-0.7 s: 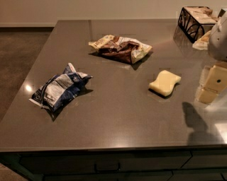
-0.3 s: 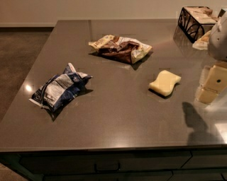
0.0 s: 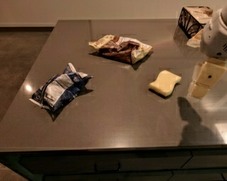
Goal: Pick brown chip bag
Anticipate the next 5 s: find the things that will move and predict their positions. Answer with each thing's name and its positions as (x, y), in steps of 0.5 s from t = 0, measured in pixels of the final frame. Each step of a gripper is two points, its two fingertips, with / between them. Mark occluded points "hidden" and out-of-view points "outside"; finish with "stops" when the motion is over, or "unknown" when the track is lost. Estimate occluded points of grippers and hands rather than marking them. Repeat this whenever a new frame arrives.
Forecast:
robot gripper: (194, 99)/(188, 43) (179, 90)/(177, 39) (167, 83)/(168, 37) (156, 76)/(159, 35) (144, 70)/(149, 35) (138, 68)/(144, 36) (132, 65)/(138, 37) (132, 60)/(136, 41) (134, 53)/(136, 46) (136, 47)/(137, 42) (137, 37)/(139, 32)

